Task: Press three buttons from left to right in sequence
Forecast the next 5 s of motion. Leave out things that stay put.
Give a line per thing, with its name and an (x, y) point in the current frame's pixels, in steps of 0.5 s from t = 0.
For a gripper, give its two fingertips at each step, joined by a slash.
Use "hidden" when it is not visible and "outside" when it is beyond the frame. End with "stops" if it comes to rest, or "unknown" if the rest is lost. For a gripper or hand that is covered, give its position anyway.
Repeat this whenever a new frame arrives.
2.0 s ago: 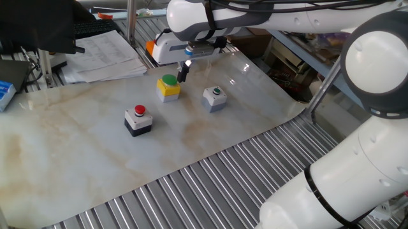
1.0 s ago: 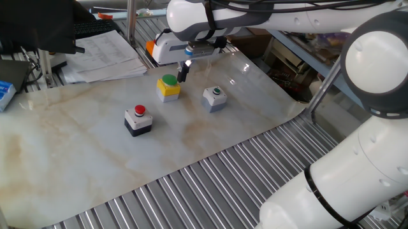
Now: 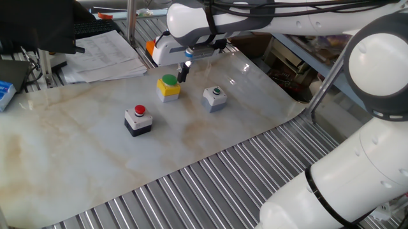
gripper: (181, 81)/(181, 81) (182, 81)/(182, 81) (185, 84)/(185, 84) (191, 85)/(191, 85) (195, 85)/(195, 85) (198, 83)/(198, 83) (197, 82)/(197, 82) (197, 83)/(197, 83) (197, 83)/(197, 83) (197, 83)/(197, 83) (203, 81)/(191, 84)

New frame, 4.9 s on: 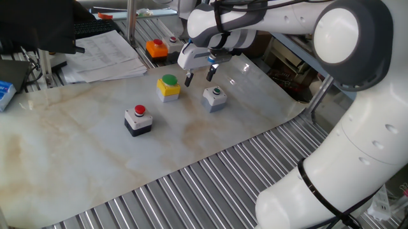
gripper: (197, 83)/(197, 83) (207, 80)/(189, 85) (210, 81)/(194, 85) (209, 83)/(193, 87) (213, 83)/(197, 86) (215, 83)/(198, 88) (215, 86)/(198, 90) (215, 89)/(197, 93) stops

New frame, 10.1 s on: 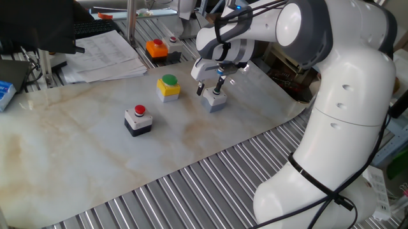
gripper: (216, 90)/(200, 94) (216, 90)/(200, 95) (215, 90)/(199, 95) (216, 90)/(199, 95) (215, 90)/(199, 95) (215, 91)/(198, 95) (215, 91)/(198, 95) (219, 85)/(202, 89) (217, 82)/(200, 86) stops

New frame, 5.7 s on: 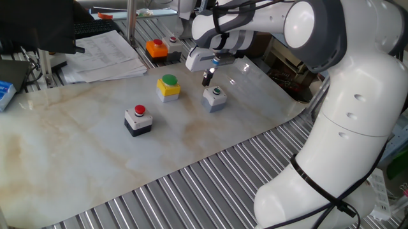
gripper: (215, 83)/(197, 87) (198, 89)/(198, 89) (188, 92)/(188, 92) (188, 89)/(188, 89) (187, 86)/(187, 86) (186, 84)/(186, 84) stops

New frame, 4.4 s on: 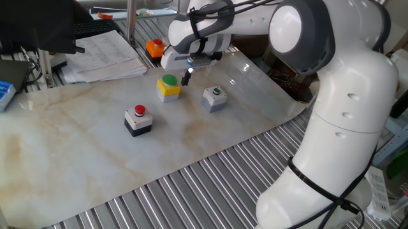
gripper: (184, 85)/(184, 85) (184, 84)/(184, 84) (184, 84)/(184, 84) (184, 84)/(184, 84) (183, 84)/(183, 84) (176, 79)/(176, 79) (176, 79)/(176, 79) (174, 77)/(174, 77) (174, 76)/(174, 76) stops

